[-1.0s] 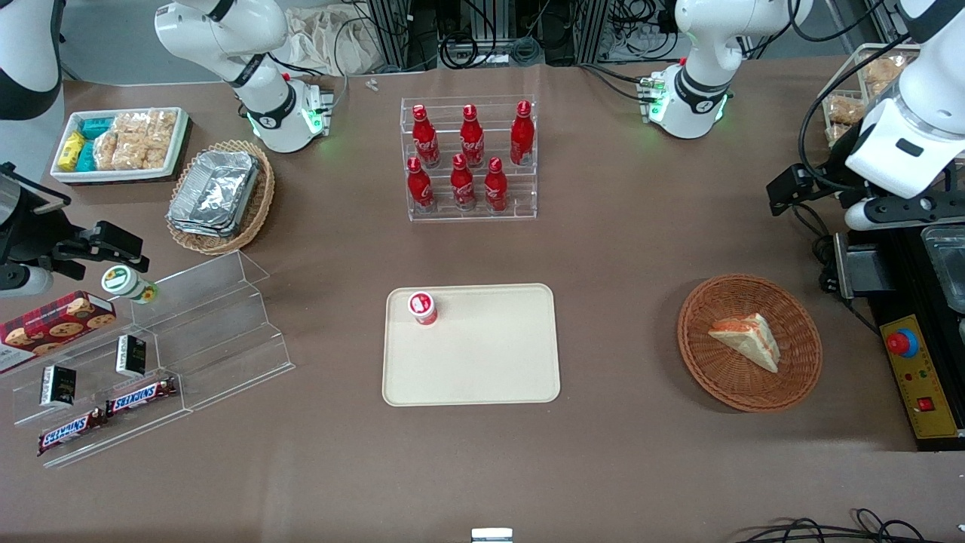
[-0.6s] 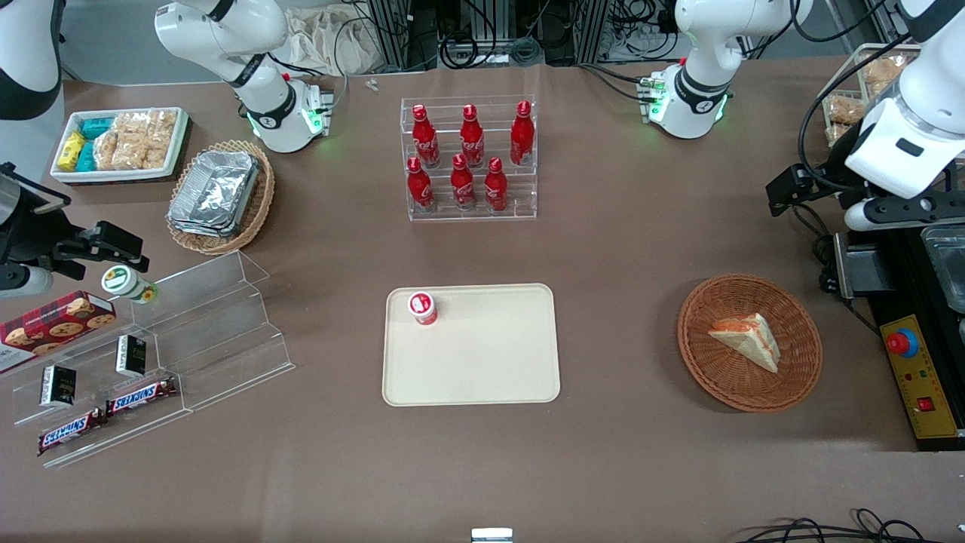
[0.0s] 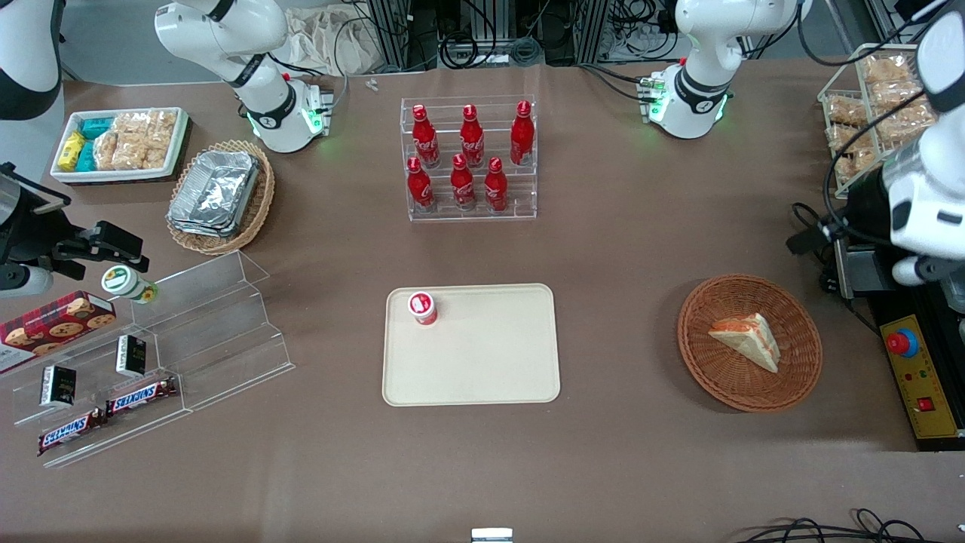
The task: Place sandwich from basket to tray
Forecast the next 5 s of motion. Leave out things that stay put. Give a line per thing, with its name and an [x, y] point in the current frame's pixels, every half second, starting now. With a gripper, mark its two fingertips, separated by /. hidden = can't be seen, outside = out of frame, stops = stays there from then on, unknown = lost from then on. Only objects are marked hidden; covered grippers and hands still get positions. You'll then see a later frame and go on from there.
triangular sandwich: [749, 339] [749, 339] [749, 339] [748, 336] [749, 338] [749, 339] [749, 339] [749, 339] [749, 339] [752, 322] [695, 297]
gripper: [794, 253]/[841, 227] [780, 329]/[805, 288] [752, 359]/[770, 320] [742, 349]/[756, 318] [762, 352]/[780, 313] [804, 315]/[828, 272] [774, 339]/[794, 302] [755, 353]/[773, 316] [745, 348]/[757, 325] [768, 315]/[778, 304] [688, 282]/[697, 278]

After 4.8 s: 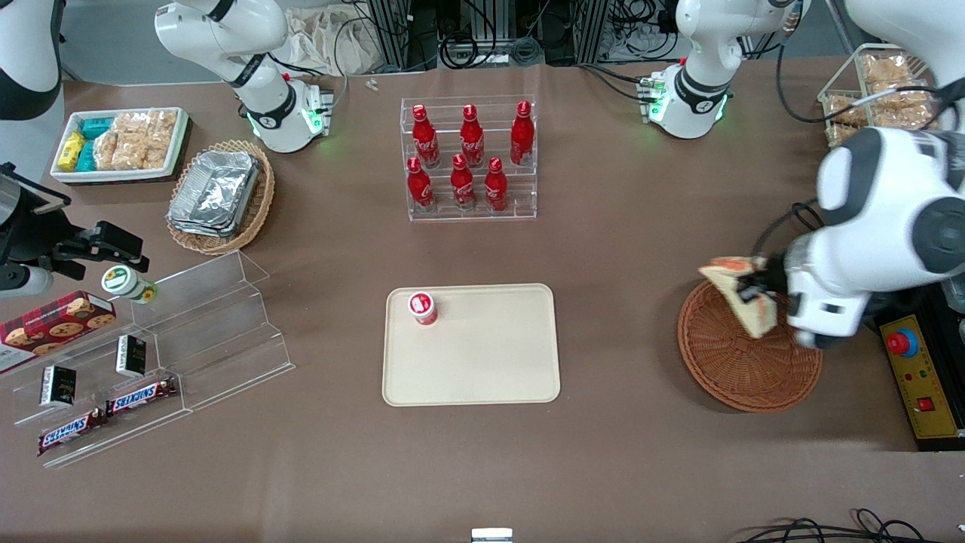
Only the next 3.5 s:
triangular sandwich: [743, 293] [623, 303] [556, 314] [536, 322] stops
gripper: [741, 287]/[749, 281] [617, 290]/[626, 287] [540, 300]/[548, 300] [534, 309]/[543, 308] [525, 318]/[562, 315] [580, 304]/[631, 295] [676, 238]/[735, 231] [781, 180]/[844, 178]

